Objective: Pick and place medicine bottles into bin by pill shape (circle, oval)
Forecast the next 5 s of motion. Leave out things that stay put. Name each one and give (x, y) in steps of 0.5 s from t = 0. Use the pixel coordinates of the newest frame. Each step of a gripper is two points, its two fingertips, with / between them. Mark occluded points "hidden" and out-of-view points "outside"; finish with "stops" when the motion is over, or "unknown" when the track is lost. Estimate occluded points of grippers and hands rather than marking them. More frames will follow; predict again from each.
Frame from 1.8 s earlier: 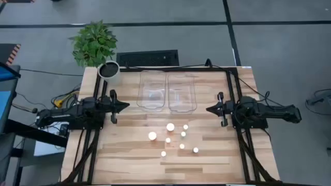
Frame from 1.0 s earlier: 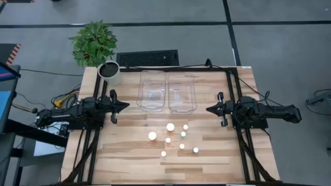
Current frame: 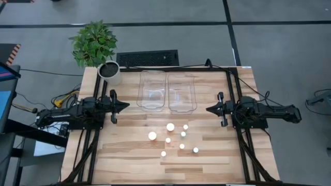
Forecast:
robot's left gripper: (130, 104)/(130, 104) (130, 104)/(130, 104) (129, 100)/(129, 100) (116, 88)/(116, 88) (119, 89)/(118, 94) (122, 92)/(119, 98) stops
robot's right gripper: (206, 110)/(206, 109) (206, 110)/(206, 108) (207, 106)/(206, 105) (217, 101)/(216, 97) (208, 122)/(205, 115) (210, 150)/(210, 145) (208, 155)/(209, 150) (198, 146)/(198, 141) (197, 149)/(195, 138) (194, 150)/(194, 140) (195, 154)/(195, 144)

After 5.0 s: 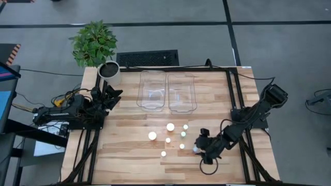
dark medicine bottle with white cap: (195, 151) (195, 151) (195, 151) (195, 151) (195, 151) (195, 151) (195, 151) (195, 150) (193, 147) (194, 118) (187, 92)
robot's right gripper: (195, 154)/(195, 144) (195, 154)/(194, 143) (195, 154)/(194, 144) (195, 154)/(194, 143) (195, 154)/(194, 144) (194, 154)/(193, 144) (194, 154)/(193, 144) (194, 151)/(194, 147) (192, 149)/(191, 145) (193, 120)/(193, 116) (184, 87)/(185, 83)

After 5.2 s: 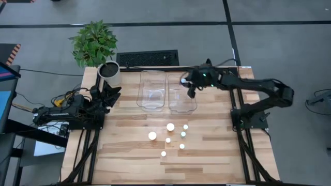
dark medicine bottle with white cap: (184, 83) (179, 85) (177, 86) (177, 87) stops
robot's right gripper: (181, 83)/(182, 80) (175, 85)/(175, 82) (175, 86)/(175, 84) (175, 88)/(176, 85) (175, 90)/(176, 87) (175, 90)/(176, 87) (174, 89)/(175, 86) (175, 89)/(175, 86) (176, 93)/(176, 90) (176, 94)/(176, 91) (174, 91)/(174, 88)

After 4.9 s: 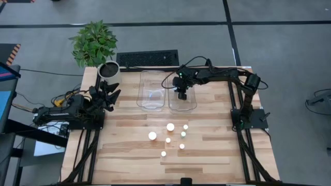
robot's right gripper: (174, 91)/(174, 88) (173, 90)/(174, 87) (173, 90)/(173, 87) (172, 90)/(172, 87) (173, 90)/(173, 87) (173, 91)/(173, 85) (172, 90)/(173, 84) (178, 90)/(178, 84) (196, 94)/(198, 88) (197, 118)/(198, 111) (188, 128)/(189, 119)

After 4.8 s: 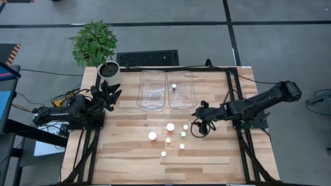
yellow medicine bottle with white cap: (185, 128) (185, 128) (185, 128) (185, 128) (185, 128) (185, 128) (185, 128) (185, 128) (185, 127) (185, 125) (186, 110)
green medicine bottle with white cap: (183, 135) (183, 135) (183, 135) (183, 135) (183, 135) (183, 135) (181, 138) (177, 143) stops
robot's right gripper: (191, 123)/(192, 115) (185, 129)/(186, 121) (184, 130)/(184, 121) (184, 130)/(185, 121) (184, 130)/(184, 121) (184, 131)/(185, 122) (184, 131)/(184, 122) (182, 132)/(183, 124) (183, 129)/(183, 124) (183, 128)/(183, 124) (184, 112)/(185, 108)

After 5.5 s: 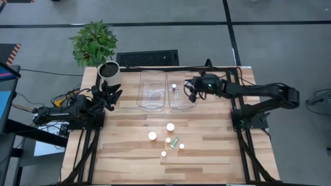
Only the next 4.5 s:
robot's right gripper: (183, 85)/(185, 81) (179, 84)/(181, 81) (178, 85)/(180, 82) (179, 86)/(180, 82) (178, 86)/(181, 80) (181, 86)/(183, 79) (181, 129)/(180, 122) (178, 149)/(177, 142) stops

